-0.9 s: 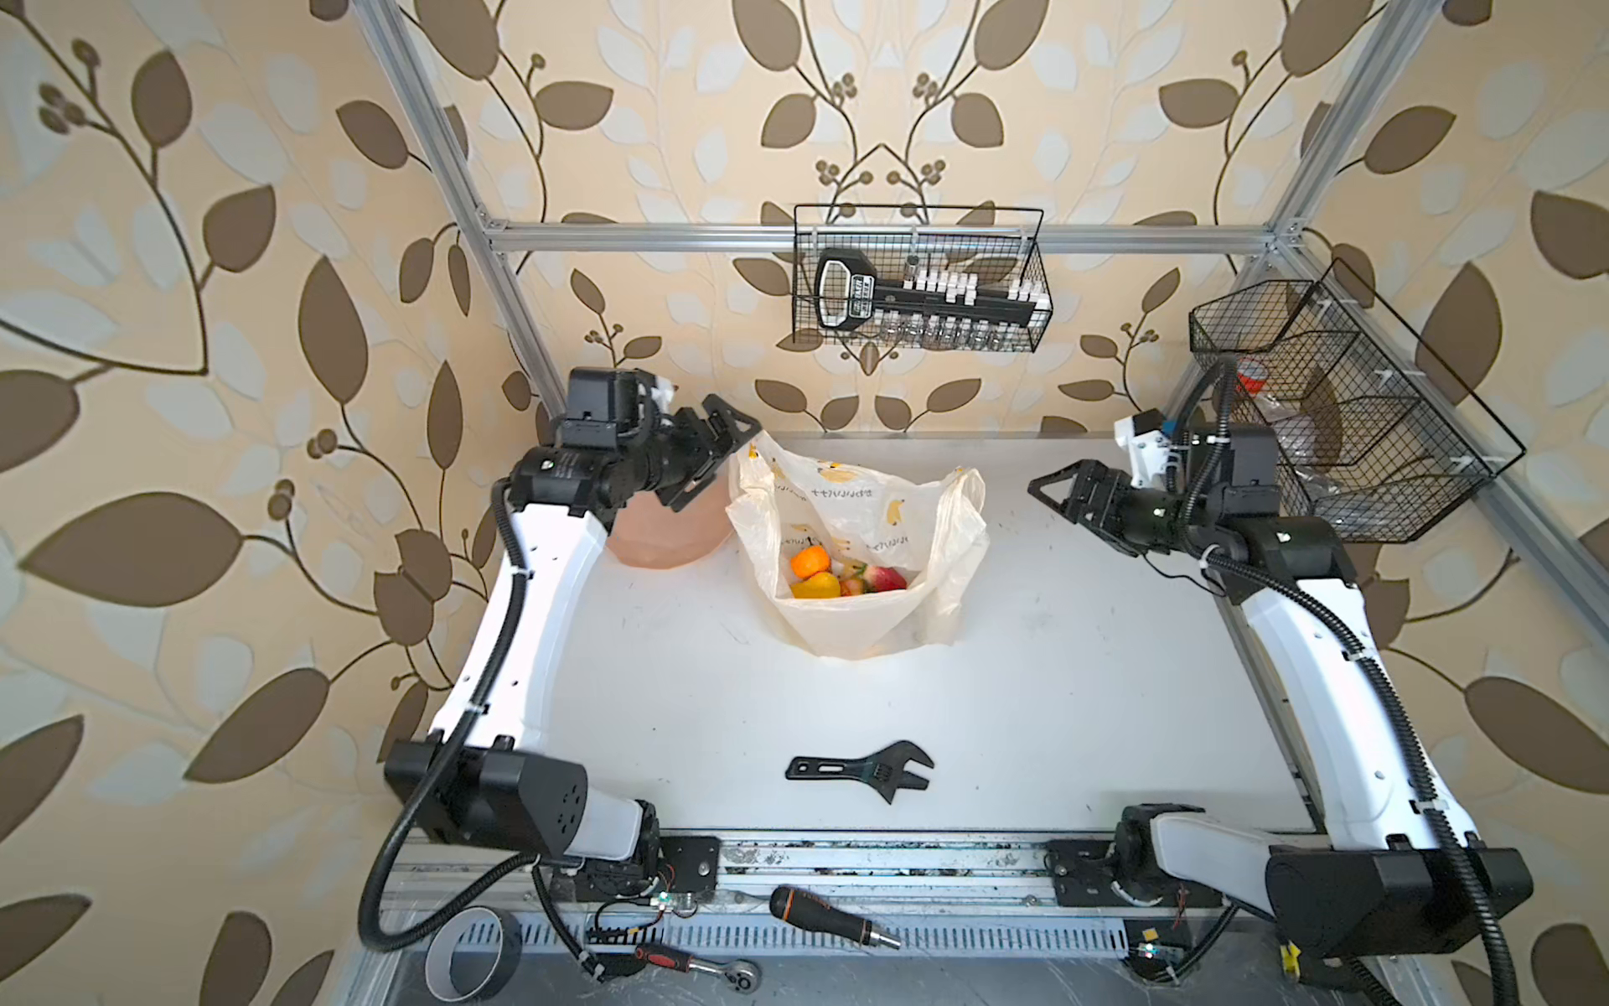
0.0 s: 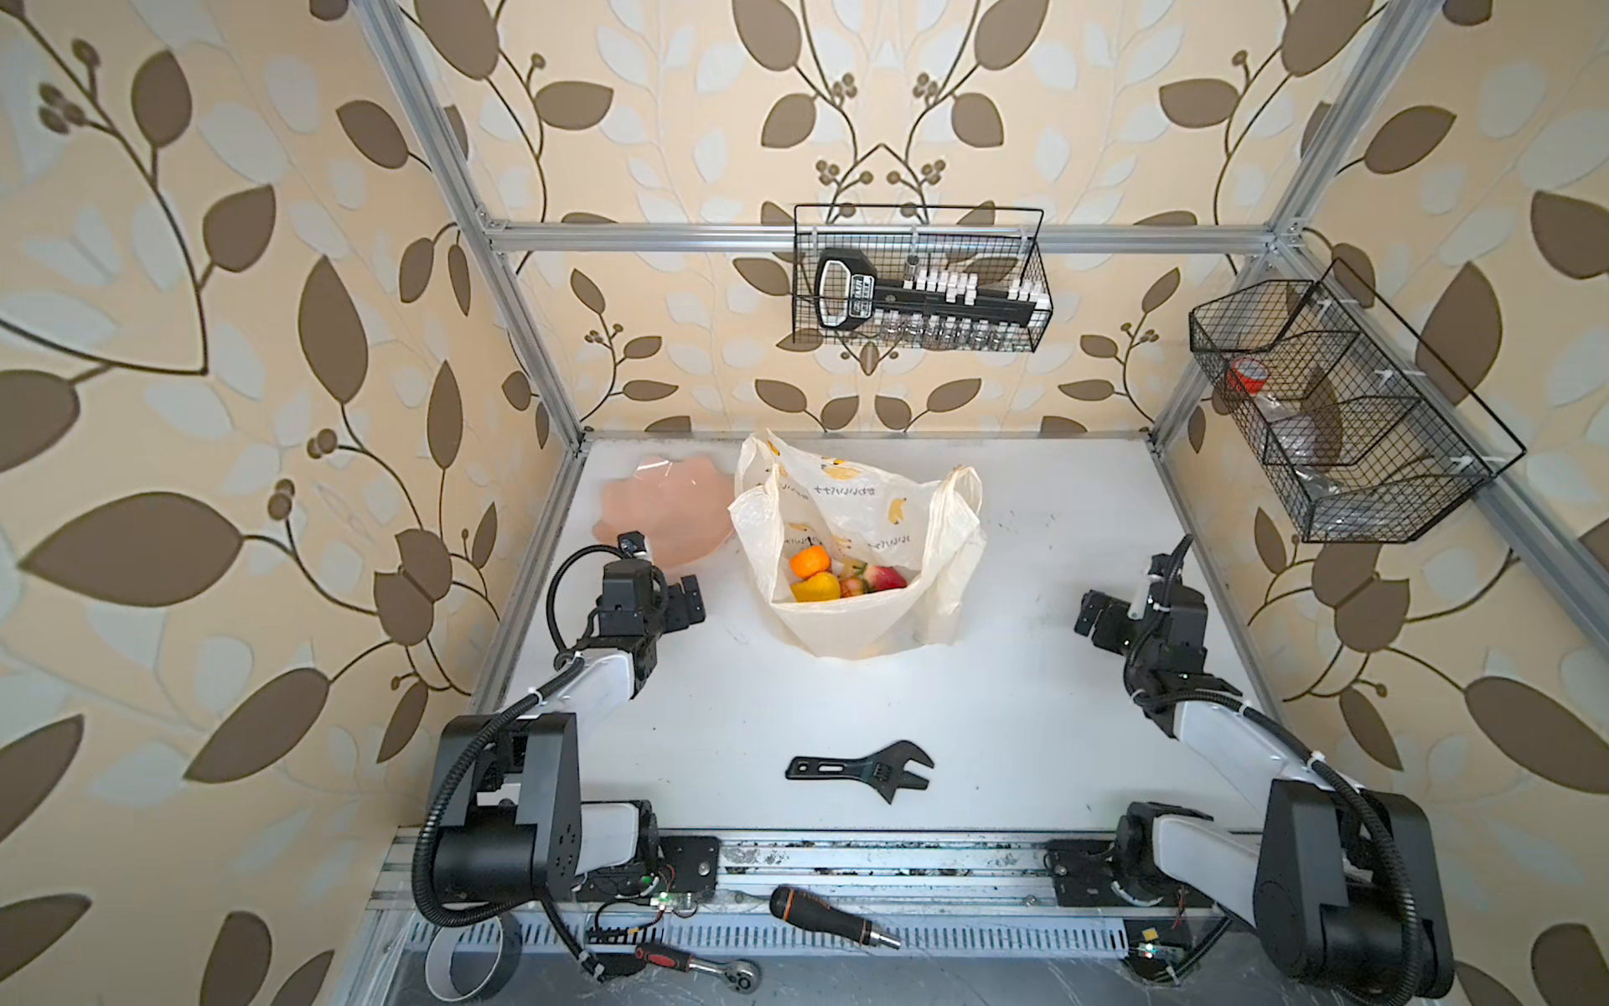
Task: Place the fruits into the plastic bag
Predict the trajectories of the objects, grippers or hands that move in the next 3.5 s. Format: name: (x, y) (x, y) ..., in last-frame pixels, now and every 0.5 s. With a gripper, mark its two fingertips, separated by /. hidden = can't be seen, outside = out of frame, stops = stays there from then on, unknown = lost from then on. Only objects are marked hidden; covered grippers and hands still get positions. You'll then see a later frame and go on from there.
robot's left gripper: (631, 599)/(690, 586) (657, 601)/(713, 597) (664, 593)/(720, 592) stops
robot's right gripper: (1084, 597)/(1147, 617) (1051, 576)/(1114, 581) (1052, 569)/(1116, 574) (1052, 569)/(1116, 573) (1046, 588)/(1108, 588) stops

